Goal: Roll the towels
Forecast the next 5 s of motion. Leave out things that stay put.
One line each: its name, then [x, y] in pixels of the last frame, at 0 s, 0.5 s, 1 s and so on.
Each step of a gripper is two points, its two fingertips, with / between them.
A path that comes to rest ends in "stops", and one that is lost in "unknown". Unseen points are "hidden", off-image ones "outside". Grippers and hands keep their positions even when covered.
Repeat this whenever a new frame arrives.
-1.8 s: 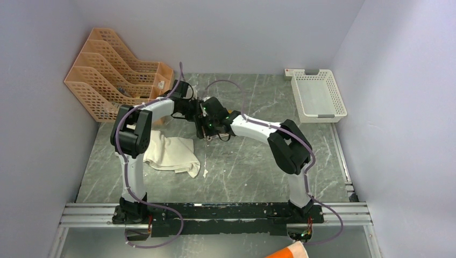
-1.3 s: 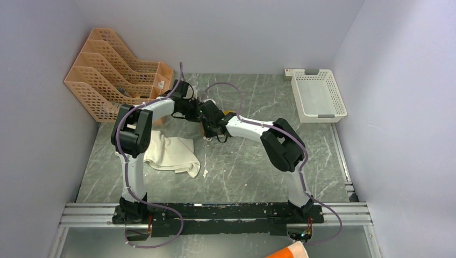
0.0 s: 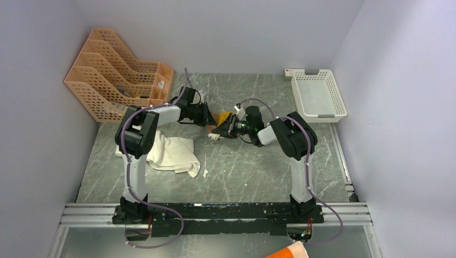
robot's left gripper: [215, 125]/[217, 124] [213, 120]/[215, 120] [213, 121]/[215, 120] [215, 121]/[216, 120] [200, 120]/[212, 114] [199, 122]/[210, 116] [209, 122]/[210, 121] [204, 119]/[205, 119] [204, 119]/[205, 119] [202, 119]/[206, 118] [192, 119]/[202, 113]
robot's right gripper: [212, 132]/[213, 133] [201, 124]/[215, 122] [205, 135]/[217, 130] [209, 130]/[212, 129] [210, 132]/[210, 132] [208, 134]/[208, 134] [206, 135]/[209, 136] [199, 124]/[215, 121] [195, 132]/[209, 126] [205, 131]/[205, 131] [216, 134]/[217, 135]

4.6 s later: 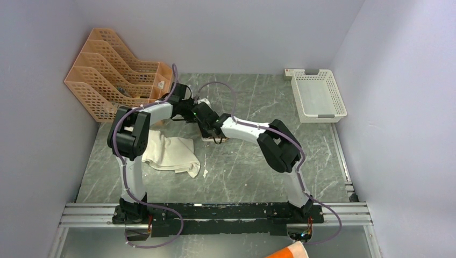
brown and yellow towel: [217, 130] [217, 131] [217, 132] [218, 132] [218, 131] [220, 132] [224, 133] stops
robot's left gripper: [200, 121]/[208, 117] [195, 122]/[205, 115] [209, 127]/[213, 125] [208, 122]/[210, 121] [208, 122]/[209, 122] [200, 125]/[209, 119] [194, 126]/[202, 116] [208, 135]/[217, 126] [218, 135]/[224, 129] [219, 131]/[222, 128] [214, 128]/[219, 125]
robot's right gripper: [205, 133]/[205, 132] [214, 135]/[214, 136] [210, 138]/[212, 139] [199, 128]/[212, 125] [203, 135]/[213, 132] [212, 135]/[213, 135] [224, 140]/[224, 140] [226, 144]/[226, 144] [225, 143]/[225, 143] [218, 130]/[230, 133] [213, 140]/[230, 134]

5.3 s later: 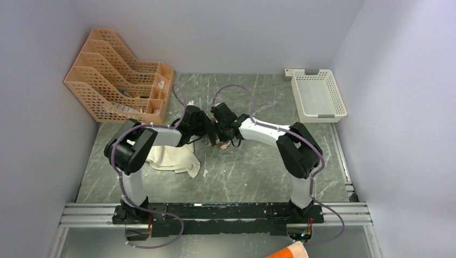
brown and yellow towel: [222, 134] [222, 133] [233, 127] [274, 91] [314, 68] [321, 81] [315, 85] [309, 86] stops
robot's left gripper: [213, 129]/[218, 127] [213, 129]/[218, 126] [198, 124]/[206, 114] [186, 110]/[195, 101] [187, 112]/[196, 103] [190, 114]/[199, 106] [190, 115]/[199, 107] [188, 114]/[198, 108] [185, 113]/[197, 109] [186, 139]/[199, 137] [203, 143]/[203, 143]
robot's right gripper: [213, 142]/[230, 135] [210, 142]/[226, 136] [231, 133]/[231, 133] [269, 93]/[270, 93] [309, 72]/[310, 73] [304, 92]/[304, 92] [304, 89]/[304, 89] [294, 82]/[304, 94] [301, 75]/[312, 88] [298, 75]/[313, 89] [278, 95]/[297, 104]

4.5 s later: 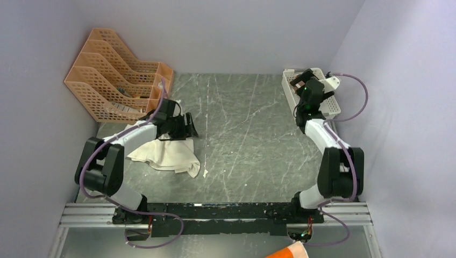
cream towel: [164, 153] [171, 151] [194, 142] [198, 139] [196, 139] [198, 139] [199, 138] [205, 138] [206, 138] [207, 104] [216, 86]
robot's left gripper: [185, 138]/[198, 136] [201, 143]/[202, 143] [242, 127]/[248, 126] [169, 102]/[184, 96] [148, 136]/[161, 126] [143, 151]/[154, 137] [144, 155]/[154, 141] [150, 155]/[158, 145] [155, 150]/[156, 150] [132, 78]/[132, 77] [130, 76]/[131, 75]
robot's right gripper: [299, 75]/[314, 89] [278, 94]/[296, 104] [274, 101]/[293, 109] [254, 138]/[268, 141] [246, 158]/[255, 159] [244, 157]/[246, 156] [264, 147]/[264, 147] [270, 143]/[270, 143] [271, 140]/[271, 140] [280, 82]/[280, 82] [305, 84]/[305, 84]

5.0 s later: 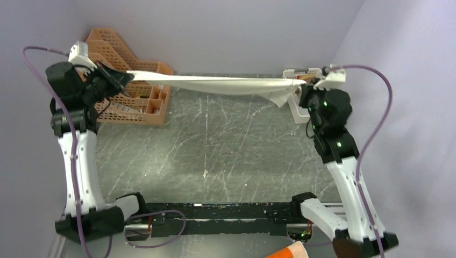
cream towel: [216, 86] [213, 125] [218, 123] [224, 107] [224, 109] [224, 113] stops
robot's left gripper: [130, 75]/[131, 75] [144, 96]/[144, 95] [174, 86]/[175, 86] [177, 77]/[177, 76] [176, 87]/[176, 86] [173, 102]/[173, 101] [166, 107]/[166, 106] [165, 106]/[165, 106] [162, 106]/[168, 102] [159, 101]/[165, 96] [160, 100]/[166, 95]
robot's right gripper: [305, 83]/[305, 83] [293, 99]/[293, 99] [279, 92]/[279, 92] [284, 85]/[284, 85] [287, 98]/[287, 98] [284, 116]/[284, 116] [281, 130]/[281, 130] [279, 127]/[279, 127] [272, 133]/[291, 134] [268, 113]/[283, 117] [271, 115]/[285, 121]

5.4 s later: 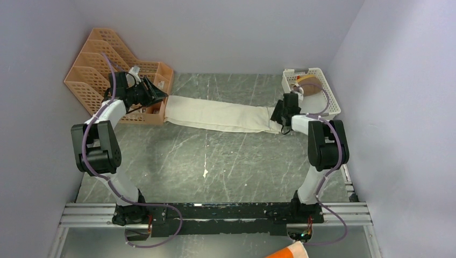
cream towel: [223, 115] [225, 116] [232, 118] [235, 118] [235, 118] [232, 117] [217, 109] [206, 109] [219, 118] [227, 121] [235, 123]
robot's left gripper: [161, 100]/[167, 95] [161, 98]/[166, 94] [171, 99]/[178, 95] [180, 107]/[187, 104] [180, 108]/[188, 106] [184, 107]/[184, 107] [172, 77]/[172, 77] [151, 79]/[151, 79] [199, 96]/[199, 96] [232, 114]/[232, 114] [258, 113]/[259, 113]
robot's right gripper: [274, 117]/[284, 121] [273, 119]/[273, 119] [291, 120]/[291, 120] [292, 120]/[292, 120] [290, 120]/[290, 120] [290, 120]/[290, 120] [273, 125]/[273, 125] [257, 123]/[269, 124] [281, 104]/[297, 110] [284, 109]/[300, 115] [285, 113]/[302, 118]

